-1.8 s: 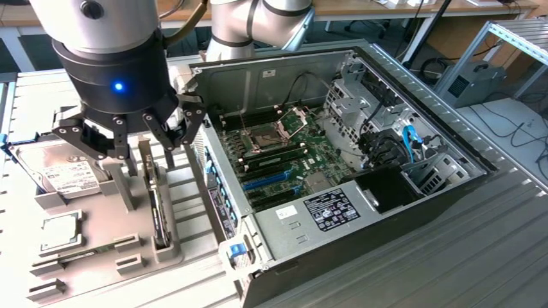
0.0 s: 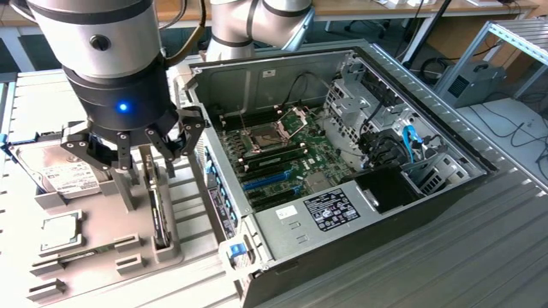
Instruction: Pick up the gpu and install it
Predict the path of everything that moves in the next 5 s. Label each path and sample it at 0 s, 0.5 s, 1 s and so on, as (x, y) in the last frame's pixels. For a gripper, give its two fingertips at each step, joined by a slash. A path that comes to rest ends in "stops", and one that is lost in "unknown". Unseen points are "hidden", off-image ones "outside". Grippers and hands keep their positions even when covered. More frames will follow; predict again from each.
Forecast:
gripper: (171, 174)/(140, 180) (172, 177)/(141, 184) (172, 179)/(142, 186) (172, 180)/(142, 187) (171, 181)/(141, 188) (169, 183)/(139, 190) (167, 185)/(138, 192) stops

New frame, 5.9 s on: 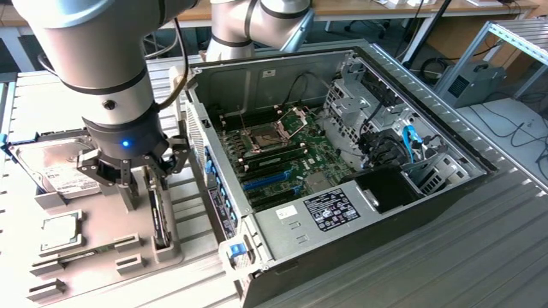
graphics card: (158, 208) (157, 208) (157, 208) (157, 208) (157, 208) (155, 205) (153, 199) (151, 194) (150, 191) stops
gripper: (165, 187)/(139, 193) (166, 190)/(140, 196) (166, 193)/(141, 199) (167, 195)/(142, 201) (161, 200)/(150, 202) (159, 190)/(147, 193) (156, 179)/(144, 182) (155, 176)/(143, 178) (155, 173)/(142, 176) stops

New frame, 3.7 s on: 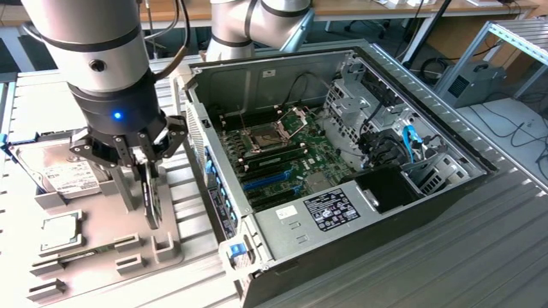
graphics card: (150, 192) (150, 190) (149, 189) (149, 188) (149, 186) (149, 186) (149, 186) (148, 183) (147, 180) stops
gripper: (155, 174)/(143, 177) (155, 172)/(142, 175) (154, 171)/(142, 174) (154, 169)/(141, 172) (154, 168)/(141, 171) (153, 167)/(141, 170) (153, 167)/(141, 170) (153, 165)/(140, 168) (152, 160)/(139, 163) stops

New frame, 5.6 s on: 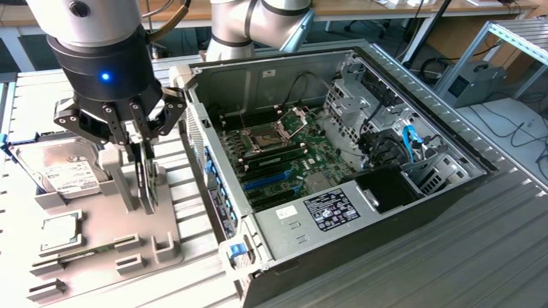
graphics card: (146, 175) (145, 173) (145, 171) (144, 169) (143, 167) (143, 165) (142, 163) (142, 160) (141, 157) (140, 154) (139, 151)
gripper: (150, 155)/(137, 157) (150, 153)/(136, 156) (149, 151)/(136, 154) (149, 149)/(135, 152) (148, 147)/(134, 150) (148, 145)/(134, 148) (147, 143)/(133, 145) (146, 140)/(132, 143) (146, 137)/(131, 139) (145, 134)/(130, 136) (144, 129)/(129, 131)

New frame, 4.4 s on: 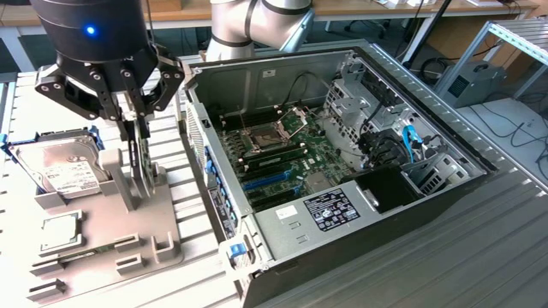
graphics card: (140, 155) (140, 152) (139, 149) (138, 145) (139, 142) (147, 140) (154, 139) (160, 137) (165, 136) (170, 134) (175, 133)
gripper: (145, 134)/(130, 137) (145, 130)/(130, 132) (144, 125)/(128, 128) (143, 122)/(127, 124) (142, 121)/(127, 124) (150, 120)/(134, 122) (158, 118)/(143, 120) (163, 117)/(148, 120) (168, 116)/(153, 119) (173, 116)/(158, 118) (180, 114)/(165, 116)

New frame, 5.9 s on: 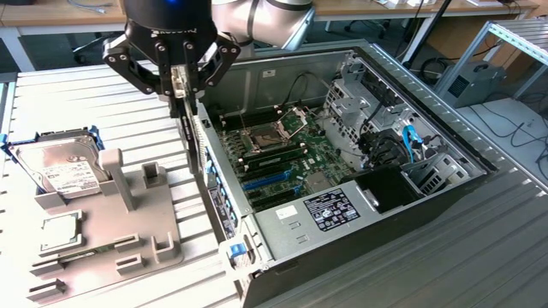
graphics card: (188, 130) (193, 128) (200, 127) (206, 126) (213, 124) (218, 124) (222, 123) (227, 122) (231, 122) (235, 121) (238, 120)
gripper: (192, 112)/(178, 114) (197, 111)/(184, 113) (202, 110)/(189, 112) (208, 109)/(195, 111) (215, 107)/(202, 109) (221, 106)/(209, 108) (226, 105)/(214, 107) (229, 105)/(217, 106) (232, 104)/(220, 106) (235, 103)/(223, 105) (238, 103)/(226, 105)

